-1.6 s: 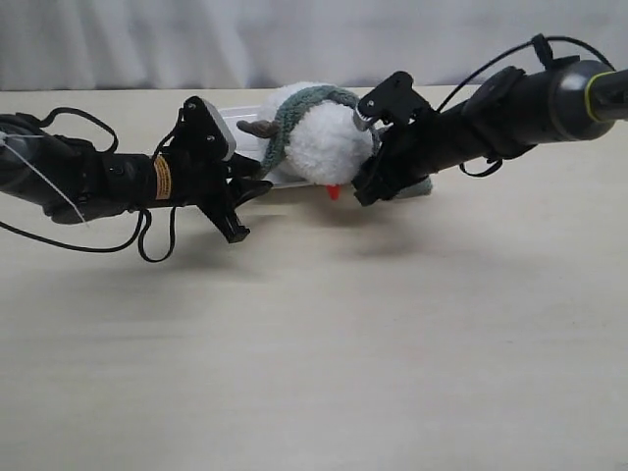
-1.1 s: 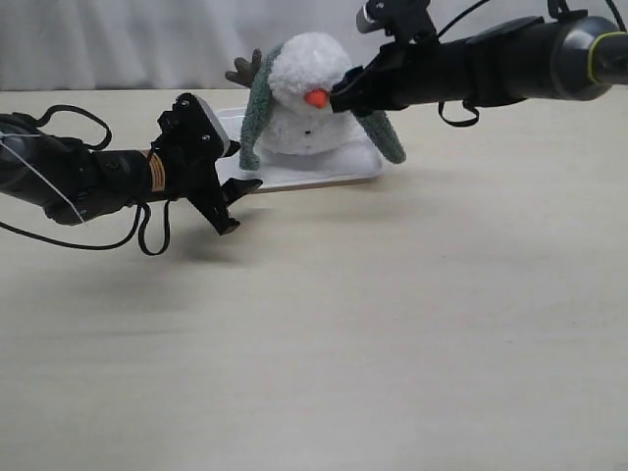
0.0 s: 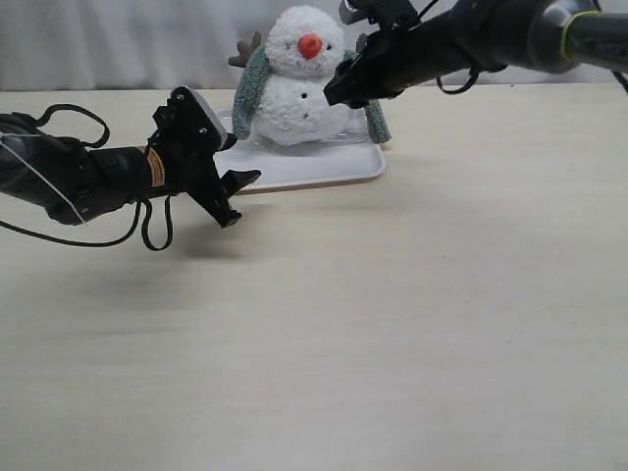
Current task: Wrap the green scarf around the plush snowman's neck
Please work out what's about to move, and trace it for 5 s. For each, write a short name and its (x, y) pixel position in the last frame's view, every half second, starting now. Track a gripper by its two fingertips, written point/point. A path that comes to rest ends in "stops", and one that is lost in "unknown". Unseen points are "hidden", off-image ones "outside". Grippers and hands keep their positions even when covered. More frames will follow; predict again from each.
green scarf: (308, 94) (308, 94) (308, 95) (308, 98) (307, 101) (304, 103) (307, 108) (305, 103) stops
robot's left gripper: (234, 141)/(257, 176) (218, 105)/(244, 121) (235, 115)/(255, 129) (259, 128)/(259, 128) (301, 134)/(301, 134) (304, 149)/(305, 150) (297, 145)/(312, 164) (281, 124)/(301, 148) (235, 71)/(235, 71) outside outside
robot's right gripper: (325, 98)/(355, 83) (366, 108)/(396, 97) (362, 114)/(381, 106) (334, 128)/(337, 127) (308, 110)/(310, 110) (297, 117)/(300, 116) (304, 147)/(337, 139) (329, 139)/(362, 127) (382, 77)/(386, 76) outside outside

